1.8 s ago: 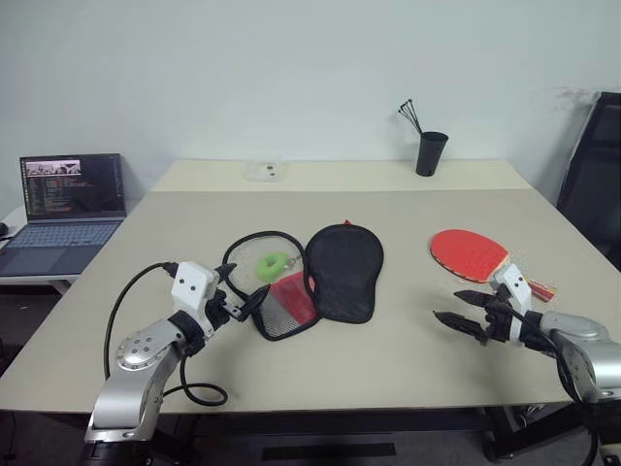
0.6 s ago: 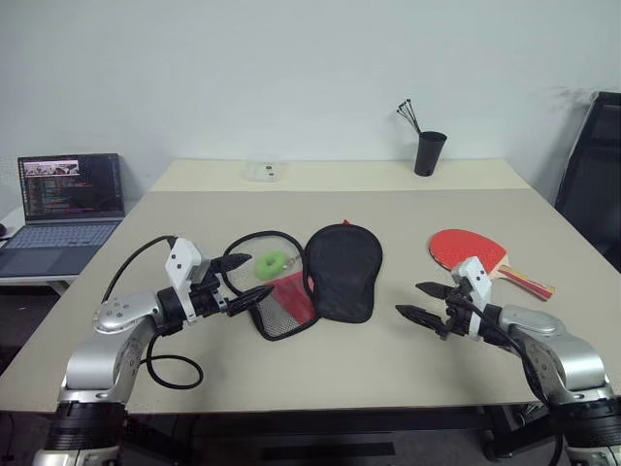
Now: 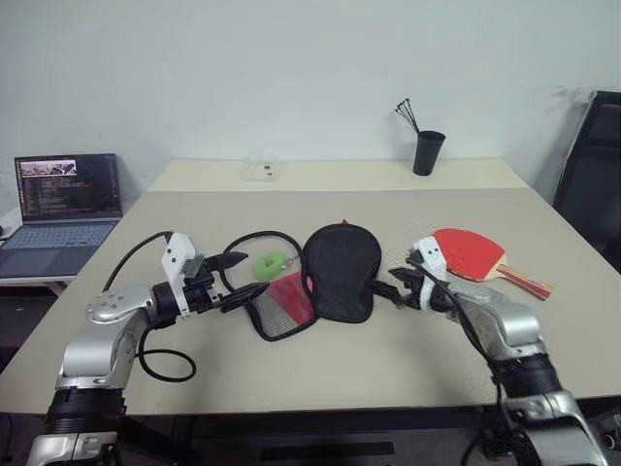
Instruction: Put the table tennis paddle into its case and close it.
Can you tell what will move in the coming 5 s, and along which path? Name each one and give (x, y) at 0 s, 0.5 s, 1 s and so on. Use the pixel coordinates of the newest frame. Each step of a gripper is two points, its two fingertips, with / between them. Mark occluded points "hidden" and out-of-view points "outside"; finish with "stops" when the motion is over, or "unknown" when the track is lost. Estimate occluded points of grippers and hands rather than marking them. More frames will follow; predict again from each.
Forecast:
red and black paddle case: (308, 278) (308, 278) (305, 277) (324, 275) (348, 272) (357, 271) stops
green ring zipper pull: (272, 266) (272, 266) (268, 266) (283, 261) (304, 255) (312, 252) stops
left gripper: (248, 254)/(270, 283) (251, 256)/(272, 285) (251, 253)/(273, 282) (261, 253)/(282, 284) (274, 254)/(293, 286) (282, 255)/(300, 288) (287, 257)/(305, 289) (298, 253)/(315, 287) (309, 249)/(324, 283) (319, 245)/(333, 280) (318, 245)/(331, 280)
right gripper: (387, 271)/(367, 283) (379, 273)/(356, 280) (362, 278)/(354, 283) (377, 279)/(373, 283) (402, 278)/(398, 282) (428, 266)/(415, 278) (456, 246)/(427, 272) (489, 262)/(459, 271) (512, 272)/(483, 281) (534, 282)/(507, 290) (535, 283)/(514, 290)

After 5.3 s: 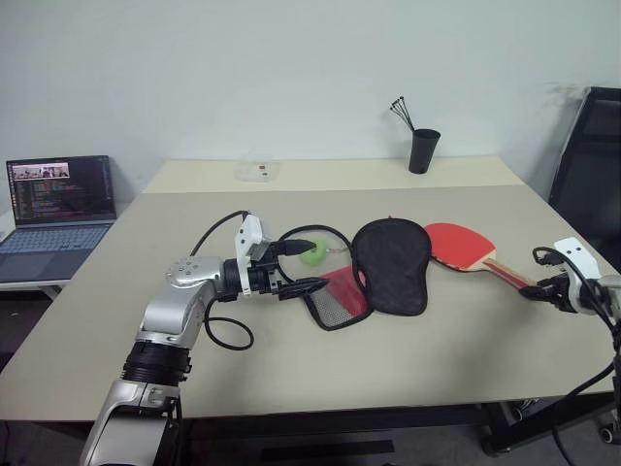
red table tennis paddle: (471, 252) (482, 276) (463, 285) (463, 285) (467, 278) (473, 273) (451, 264) (409, 250) (386, 252) (383, 262) (382, 266)
red and black paddle case: (356, 271) (360, 275) (348, 281) stops
left gripper: (316, 245)/(330, 281) (320, 245)/(334, 281) (324, 245)/(337, 281) (323, 246)/(336, 281) (320, 245)/(335, 280) (319, 245)/(334, 279) (314, 243)/(331, 277) (306, 240)/(324, 274) stops
right gripper: (536, 283)/(518, 290) (553, 318)/(534, 329) (530, 314)/(509, 328) (507, 300)/(484, 313) (498, 295)/(481, 304) (496, 292)/(484, 298) (470, 285)/(458, 291) (426, 275)/(415, 281) (398, 275)/(387, 281) (392, 282)/(381, 287) (395, 286)/(376, 292)

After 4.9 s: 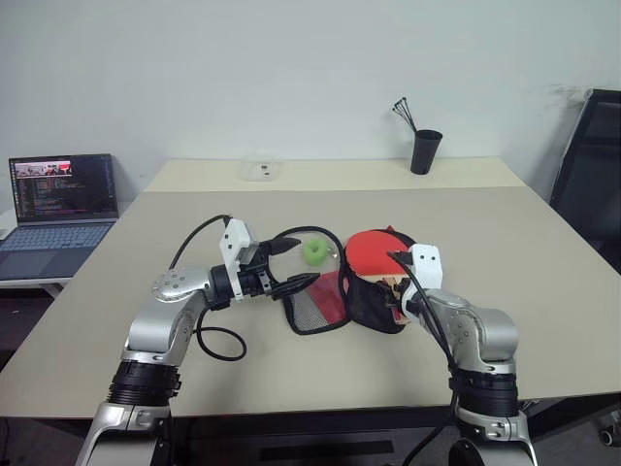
left gripper: (302, 241)/(320, 275) (300, 240)/(319, 273) (297, 238)/(317, 272) (292, 233)/(313, 266) (291, 233)/(311, 265) (290, 232)/(310, 264) (286, 232)/(307, 263) (283, 232)/(304, 264) (282, 234)/(303, 266) (289, 243)/(304, 279) (287, 243)/(303, 278)
right gripper: (393, 282)/(375, 288) (401, 294)/(379, 301) (393, 296)/(369, 300) (429, 265)/(405, 266) (425, 260)/(408, 265) (417, 258)/(408, 266) (419, 257)/(413, 263) (433, 248)/(421, 256) (429, 262)/(413, 272) (407, 276)/(391, 291) (405, 279)/(395, 287)

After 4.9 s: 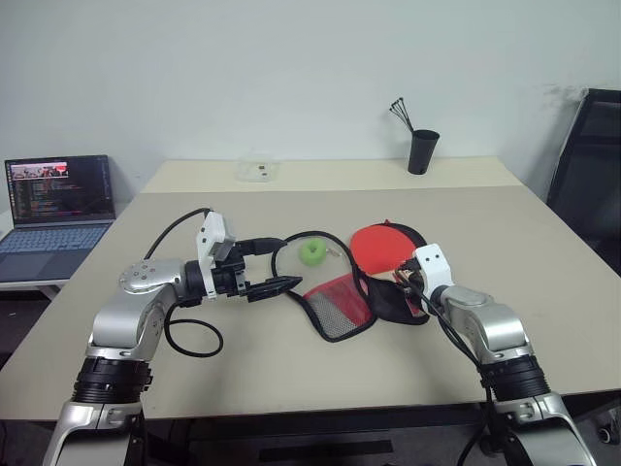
left gripper: (287, 243)/(303, 279) (287, 242)/(303, 277) (288, 242)/(304, 277) (281, 243)/(300, 277) (264, 268)/(278, 289) (268, 290)/(269, 292) (300, 278)/(301, 280) (320, 252)/(321, 254) (284, 266)/(285, 268) (290, 268)/(291, 270) (278, 267)/(279, 269)
right gripper: (406, 278)/(395, 286) (404, 286)/(395, 294) (406, 287)/(396, 295) (394, 277)/(377, 295) (402, 262)/(379, 286) (406, 256)/(382, 283) (404, 258)/(380, 285) (412, 261)/(388, 288) (411, 264)/(388, 289) stops

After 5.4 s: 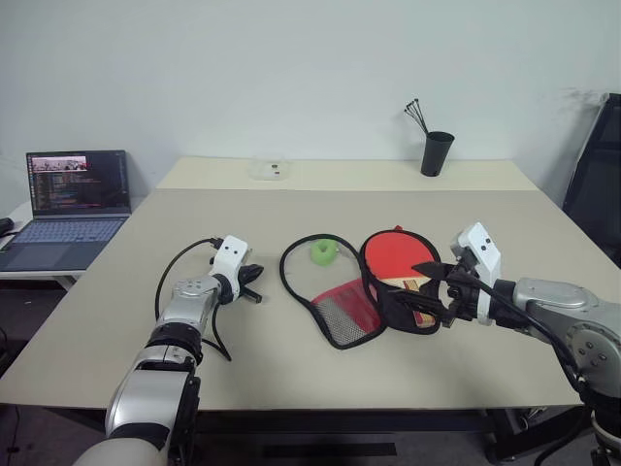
red table tennis paddle: (402, 267) (402, 267) (402, 267) (402, 267) (402, 267) (400, 267) (394, 267) (382, 268) (351, 273) (345, 294) (361, 309)
red and black paddle case: (363, 285) (368, 282) (390, 271) (396, 276) (398, 278) (398, 278) (393, 278) (381, 277) (350, 283) (345, 305) (360, 321)
green ring zipper pull: (325, 251) (325, 251) hidden hidden (321, 251) (320, 251) (314, 252) (304, 255) (288, 256) (289, 258) (298, 263)
left gripper: (263, 267)/(264, 269) (307, 263)/(308, 264) (366, 243)/(366, 244) (366, 229)/(367, 231) (318, 236)/(319, 238) (305, 236)/(305, 238) (302, 234)/(303, 236) (284, 264)/(285, 267) (272, 307)/(272, 310) (273, 332)/(273, 335) (280, 339)/(280, 342)
right gripper: (410, 267)/(387, 292) (418, 268)/(393, 294) (456, 263)/(431, 288) (453, 266)/(426, 286) (447, 269)/(418, 277) (444, 277)/(415, 282) (428, 282)/(409, 286) (406, 282)/(399, 285) (371, 289)/(366, 292) (364, 312)/(359, 315) (381, 328)/(376, 331)

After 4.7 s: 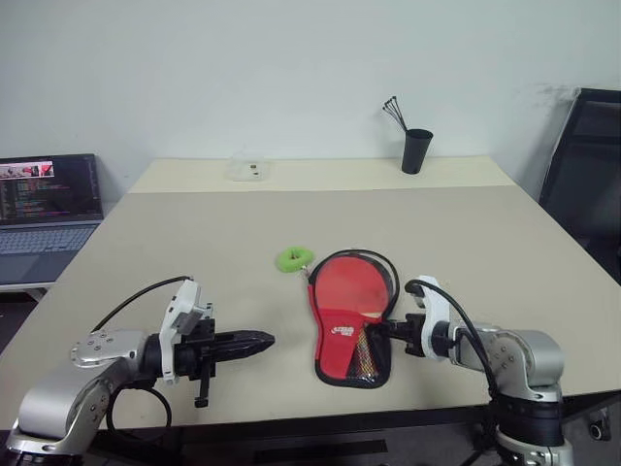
red table tennis paddle: (353, 305) (366, 312) (370, 317) (363, 317) stops
red and black paddle case: (353, 317) (365, 324) (370, 330) (362, 329) stops
green ring zipper pull: (295, 259) (300, 265) (301, 269) (298, 270) (298, 270) (298, 270) (298, 268) (298, 266) (299, 265) (303, 265) (324, 245)
left gripper: (275, 338)/(275, 341) (283, 340)/(284, 343) (286, 342)/(286, 345) (288, 317)/(289, 320) (271, 289)/(272, 292) (252, 259)/(271, 276) (268, 256)/(288, 271) (283, 262)/(298, 273) (295, 267)/(304, 274) (299, 268)/(307, 274) (319, 248)/(325, 251)
right gripper: (372, 325)/(367, 328) (387, 330)/(382, 333) (399, 336)/(394, 339) (402, 323)/(383, 331) (371, 288)/(350, 314) (362, 282)/(339, 303) (359, 281)/(335, 301) (360, 280)/(335, 299) (357, 278)/(332, 296) (354, 282)/(331, 300) (357, 290)/(334, 306)

